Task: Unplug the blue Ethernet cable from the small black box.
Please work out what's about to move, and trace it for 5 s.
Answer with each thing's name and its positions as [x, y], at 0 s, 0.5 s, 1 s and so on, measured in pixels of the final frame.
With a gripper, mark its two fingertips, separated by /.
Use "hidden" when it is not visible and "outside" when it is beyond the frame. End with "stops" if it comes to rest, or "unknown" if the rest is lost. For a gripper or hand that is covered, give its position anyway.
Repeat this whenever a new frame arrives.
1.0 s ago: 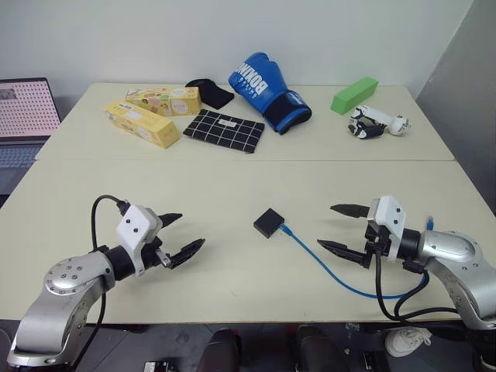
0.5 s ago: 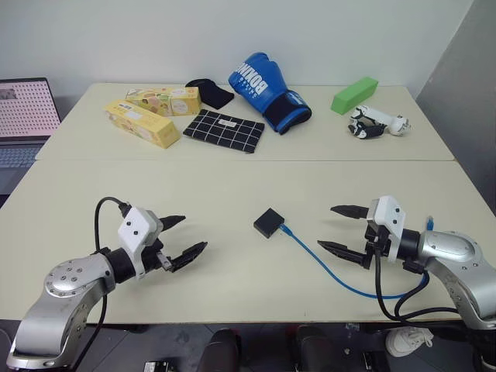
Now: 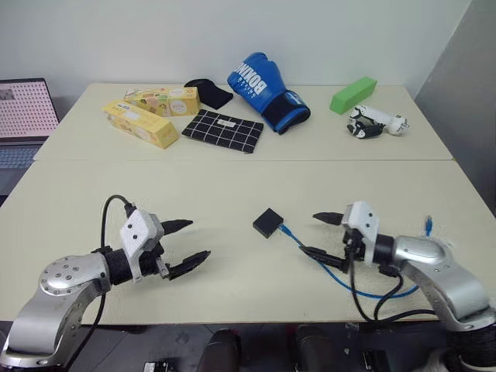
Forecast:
small black box: [269, 222] [265, 218] [262, 213] [250, 212] [237, 219] [235, 221] [232, 221] [242, 227] [245, 230] [245, 233] [245, 237]
blue Ethernet cable: [363, 270] [363, 262] [363, 254] [363, 241] [355, 236] [353, 235] [353, 237] [361, 242] [363, 244] stops
left gripper: [193, 222]/[211, 251] [204, 217]/[220, 246] [215, 213]/[229, 240] [225, 205]/[238, 228] [236, 207]/[242, 226] [239, 215]/[243, 224] [237, 218]/[239, 225] [246, 226]/[247, 233] [250, 229]/[250, 236] [250, 232]/[250, 238] [250, 236]/[249, 243]
right gripper: [312, 215]/[299, 247] [300, 210]/[291, 233] [287, 204]/[283, 218] [267, 201]/[267, 208] [254, 203]/[256, 211] [253, 204]/[254, 212] [266, 208]/[271, 233] [265, 207]/[261, 231] [262, 215]/[256, 239] [261, 219]/[257, 240] [261, 223]/[258, 241]

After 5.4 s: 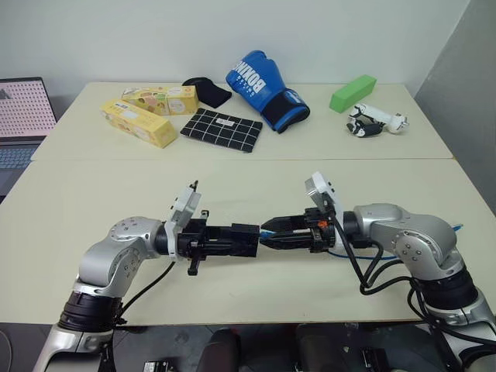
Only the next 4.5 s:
small black box: [245, 240] [244, 240] [245, 238] [246, 237] [245, 239] [228, 231] [221, 215] [181, 185] [162, 190] [159, 194]
blue Ethernet cable: [363, 247] [362, 247] [362, 247] [362, 246] [363, 247] [376, 243] [385, 235] stops
left gripper: [250, 239]/[249, 246] [250, 239]/[249, 246] [250, 237]/[249, 244] [250, 236]/[250, 243] [250, 237]/[250, 245] [233, 229]/[235, 236] [224, 211]/[227, 218] [179, 180]/[189, 187] [158, 185]/[176, 189] [147, 208]/[172, 214]
right gripper: [260, 226]/[259, 241] [261, 226]/[259, 241] [261, 226]/[258, 240] [261, 226]/[260, 236] [261, 229]/[260, 236] [283, 217]/[283, 221] [306, 189]/[296, 198] [289, 173]/[275, 197] [255, 181]/[243, 212] [252, 192]/[240, 221]

